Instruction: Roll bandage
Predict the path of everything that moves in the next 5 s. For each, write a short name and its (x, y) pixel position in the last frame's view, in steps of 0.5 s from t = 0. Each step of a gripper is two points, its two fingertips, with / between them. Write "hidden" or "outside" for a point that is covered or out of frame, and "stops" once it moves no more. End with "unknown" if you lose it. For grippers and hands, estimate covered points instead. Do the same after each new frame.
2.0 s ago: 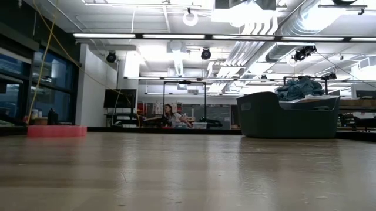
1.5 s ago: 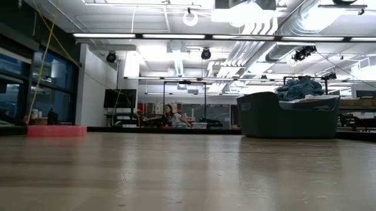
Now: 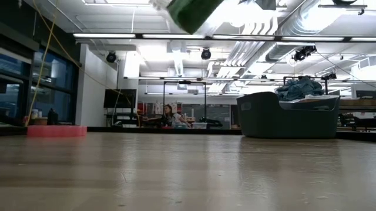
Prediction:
green bandage in clear plastic bag: (194, 7) (194, 7) (196, 4) (194, 7) (166, 1) (186, 8) (188, 4) (188, 4) (185, 7) (178, 7) (167, 5)

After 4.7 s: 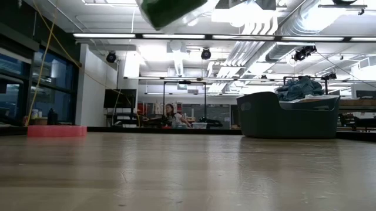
green bandage in clear plastic bag: (175, 6) (162, 4) (148, 2) hidden hidden (146, 1) (145, 1) (142, 1) hidden hidden hidden

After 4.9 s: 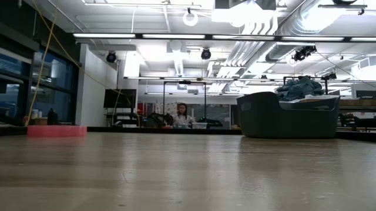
green bandage in clear plastic bag: hidden (205, 25) (257, 69) (268, 102) (280, 111) (283, 115) (263, 115) (231, 115) (222, 115) stops
dark green plastic basket: (288, 117) (288, 117) (288, 117) (288, 117) (288, 117) (286, 117) (265, 117) (232, 117) (223, 117) stops
robot's left gripper: outside outside outside outside outside outside outside outside outside (129, 19)/(127, 6) (116, 47)/(115, 47)
robot's right gripper: outside outside (272, 59)/(272, 59) (269, 88)/(270, 88) (271, 82)/(281, 80) (259, 97)/(260, 97) (228, 101)/(228, 101) (163, 66)/(163, 66) (221, 31)/(221, 31) (265, 38)/(265, 38) (276, 53)/(276, 53)

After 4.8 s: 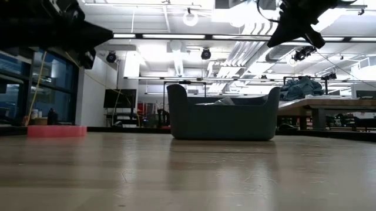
robot's left gripper: (114, 34)/(114, 33) (116, 51)/(116, 50) (117, 59)/(117, 59) (117, 59)/(117, 59) (117, 59)/(117, 59) (117, 59)/(117, 59) (116, 61)/(116, 61) (103, 48)/(103, 48) (100, 54)/(100, 54) stops
robot's right gripper: (268, 46)/(268, 46) (279, 64)/(279, 64) (270, 76)/(270, 76) (290, 107)/(290, 107) (290, 73)/(290, 73) (292, 54)/(292, 54) stops

